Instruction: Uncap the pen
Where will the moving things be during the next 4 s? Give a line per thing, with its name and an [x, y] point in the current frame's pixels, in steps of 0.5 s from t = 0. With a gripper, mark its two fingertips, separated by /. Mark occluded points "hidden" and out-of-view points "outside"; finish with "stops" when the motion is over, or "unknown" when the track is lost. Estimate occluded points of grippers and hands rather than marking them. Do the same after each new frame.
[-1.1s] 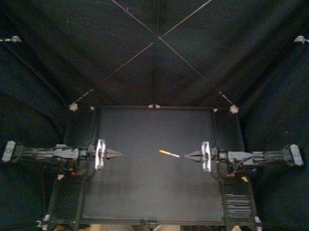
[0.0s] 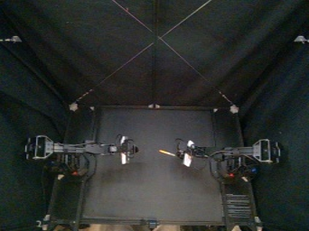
white pen with orange cap: [169, 153] [169, 153] [168, 152] [160, 151] [152, 151] [148, 152] stops
robot's right gripper: [175, 157]/[176, 151] [173, 158]/[175, 151] [174, 156]/[175, 152] [165, 153]/[165, 151] [158, 155]/[158, 153] [157, 156]/[157, 153] [157, 156]/[157, 153] [159, 155]/[159, 153] [161, 155]/[161, 152]

